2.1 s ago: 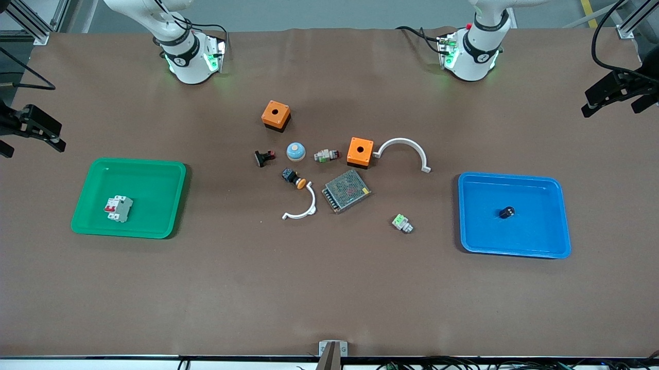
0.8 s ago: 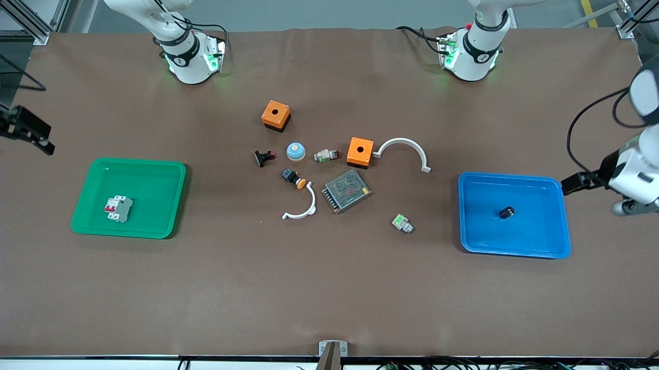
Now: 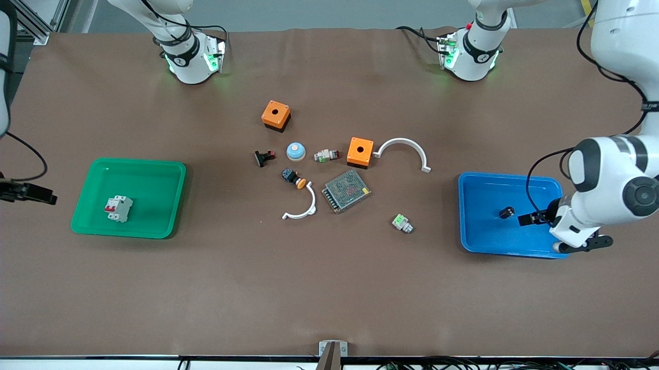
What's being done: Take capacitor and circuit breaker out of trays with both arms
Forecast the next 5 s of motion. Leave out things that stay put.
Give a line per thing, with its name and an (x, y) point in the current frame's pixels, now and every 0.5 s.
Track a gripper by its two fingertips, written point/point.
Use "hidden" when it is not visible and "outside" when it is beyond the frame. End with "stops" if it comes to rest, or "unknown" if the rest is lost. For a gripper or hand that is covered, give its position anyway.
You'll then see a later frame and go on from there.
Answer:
white circuit breaker with red switches: (118, 209) (118, 209) (118, 209) (118, 209) (118, 209) (116, 205) (119, 200) (180, 200) (223, 206) (252, 214) (259, 214)
small black capacitor: (507, 213) (507, 213) (507, 213) (507, 213) (507, 213) (506, 213) (507, 215) (510, 216) (483, 209) (439, 197) (407, 195)
robot's left gripper: (522, 222)/(552, 216) (509, 223)/(537, 218) (503, 218)/(530, 213) (501, 216)/(525, 212) (500, 215)/(522, 211) (500, 213)/(518, 209) (501, 214)/(510, 213) (512, 221)/(523, 219) (488, 210)/(499, 208) (436, 198)/(446, 195) (401, 196)/(410, 193)
robot's right gripper: (15, 198)/(53, 200) (57, 213)/(88, 214) (84, 206)/(112, 207) (99, 210)/(126, 210) (108, 209)/(123, 209) (109, 205)/(120, 206) (109, 199)/(121, 200) (183, 198)/(196, 199) (223, 210)/(235, 210) (247, 214)/(258, 215) (254, 212)/(265, 213)

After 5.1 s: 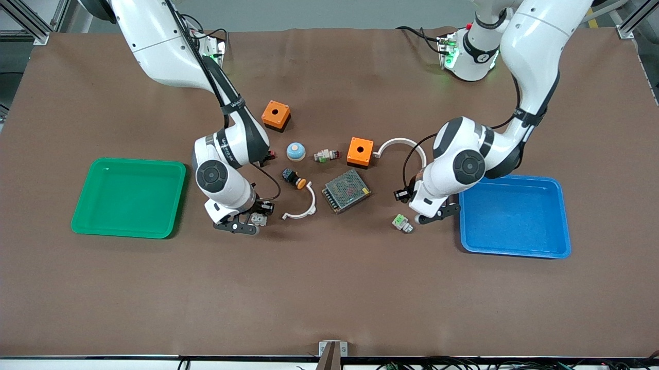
robot's left gripper: (399, 196)/(408, 193) (397, 187)/(405, 184) (394, 196)/(413, 190) (436, 220)/(465, 209) (501, 225)/(532, 210) (539, 217)/(574, 202) (542, 211)/(578, 196) (545, 205)/(583, 190) (564, 154)/(609, 146) (577, 121)/(621, 116) (555, 112)/(597, 110)
robot's right gripper: (254, 211)/(265, 213) (252, 210)/(270, 213) (225, 204)/(254, 208) (138, 185)/(172, 188) (69, 162)/(105, 160) (36, 155)/(77, 152) (0, 151)/(47, 149) stops

